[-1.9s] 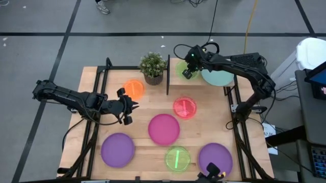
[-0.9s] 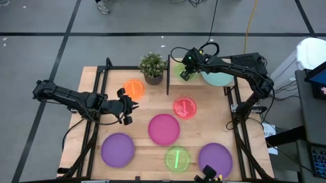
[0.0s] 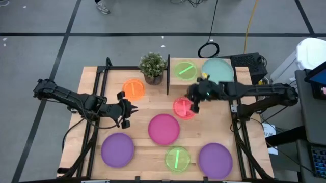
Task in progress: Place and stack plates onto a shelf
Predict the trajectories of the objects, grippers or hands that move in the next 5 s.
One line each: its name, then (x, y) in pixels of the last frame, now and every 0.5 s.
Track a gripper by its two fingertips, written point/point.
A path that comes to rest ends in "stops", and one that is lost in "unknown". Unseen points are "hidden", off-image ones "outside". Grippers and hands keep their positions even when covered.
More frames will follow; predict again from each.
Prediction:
pink plate: (164, 129) (164, 129) (164, 129) (164, 129) (165, 128) (169, 123) (169, 117) (175, 105) (180, 94) (190, 81) (203, 67)
translucent red plate: (184, 108) (184, 108) (184, 108) (184, 108) (187, 106) (196, 100) stops
robot's left gripper: (138, 108)/(138, 110) (139, 109)/(139, 112) (142, 111)/(142, 114) (142, 112)/(143, 114) (142, 112)/(143, 114) (142, 112)/(143, 114) (142, 111)/(143, 114) (144, 112)/(144, 114) (144, 112)/(145, 114) stops
robot's right gripper: (184, 95)/(184, 95) (184, 122)/(184, 122) (178, 140)/(177, 136) (177, 142)/(175, 138) (176, 138)/(175, 136) (175, 135)/(175, 135) (175, 134)/(175, 134) (179, 124)/(179, 124) (183, 112)/(183, 112) (192, 99)/(192, 99) (201, 85)/(201, 85)

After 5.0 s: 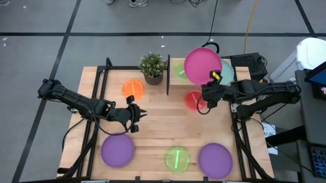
pink plate: (203, 67) (208, 64) (213, 62) (218, 60) (220, 60) (220, 63) (218, 67) (218, 68) stops
robot's right gripper: (201, 85)/(201, 85) (205, 77)/(205, 77) (207, 75)/(207, 75) (210, 76)/(210, 76) (213, 76)/(213, 76) (212, 76)/(213, 76) (211, 79)/(211, 79) (211, 81)/(211, 81) (211, 80)/(212, 78) (205, 93)/(206, 89) (198, 118)/(198, 115)

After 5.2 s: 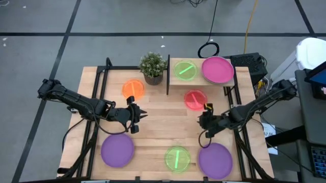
translucent red plate: (196, 100) (196, 100) (196, 100) (196, 100) (195, 102) (190, 106) (184, 106) (184, 98) (184, 85) (185, 79) (186, 73)
robot's right gripper: (197, 121)/(197, 117) (197, 117)/(197, 114) (198, 112)/(199, 109) (197, 111)/(197, 109) (196, 111)/(196, 111) (188, 115)/(188, 115) (184, 119)/(184, 119) (184, 110)/(184, 110) (184, 96)/(184, 96) (185, 86)/(185, 86) (185, 79)/(185, 79)

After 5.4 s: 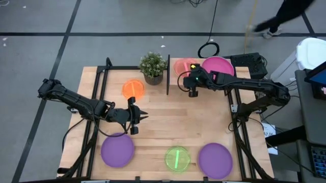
purple plate: (118, 150) (118, 150) (118, 150) (118, 150) (118, 150) (118, 150) (118, 150) (118, 151) (126, 148) (140, 137) (150, 121)
robot's left gripper: (148, 114)/(148, 117) (148, 114)/(148, 117) (147, 114)/(148, 117) (145, 119)/(145, 122) (129, 130)/(129, 133) (120, 129)/(120, 132) (118, 132)/(119, 134) (119, 132)/(120, 137) (123, 133)/(123, 133) (133, 122)/(133, 123) (145, 105)/(145, 106)
robot's right gripper: (184, 78)/(184, 78) (184, 79)/(184, 79) (183, 79)/(183, 77) (187, 93)/(188, 90) (192, 111)/(192, 108) (192, 113)/(192, 110) (192, 118)/(192, 115) (192, 118)/(192, 115) (191, 121)/(190, 117) (185, 122)/(184, 119) (176, 123)/(175, 120)

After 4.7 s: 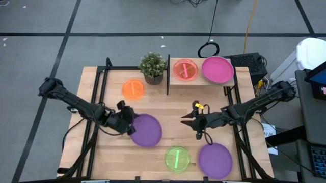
purple plate: (145, 131) (154, 114) (154, 113) (153, 112) (153, 111) (154, 112) (154, 112) (154, 112) (153, 112) (154, 111) (160, 106)
robot's left gripper: (138, 115)/(138, 115) (144, 101)/(144, 101) (142, 98)/(142, 98) (142, 98)/(142, 98) (142, 100)/(143, 100) (144, 102)/(144, 103) (144, 102)/(145, 103) (144, 99)/(147, 104) (141, 95)/(147, 103) (143, 94)/(149, 102) (142, 92)/(148, 100)
robot's right gripper: (181, 121)/(181, 118) (174, 123)/(173, 121) (167, 121)/(166, 119) (166, 119)/(165, 118) (166, 120)/(165, 119) (166, 122)/(165, 122) (165, 122)/(165, 122) (164, 121)/(164, 121) (162, 121)/(162, 121) (162, 123)/(162, 123) (166, 119)/(166, 119)

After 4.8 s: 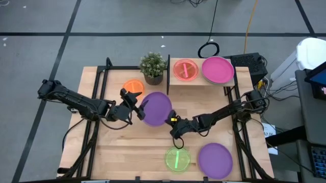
purple plate: (156, 109) (167, 101) (182, 90) (195, 75) (205, 66) (212, 63) (215, 63) (217, 65) (219, 67) (218, 65) (216, 69)
robot's right gripper: (164, 121)/(164, 121) (174, 116)/(174, 116) (185, 107)/(185, 107) (195, 94)/(195, 94) (203, 84)/(203, 84) (208, 77)/(208, 77) (210, 78)/(210, 78) (212, 82)/(212, 82) (214, 81)/(214, 81) (213, 79)/(213, 79) (213, 80)/(213, 78)

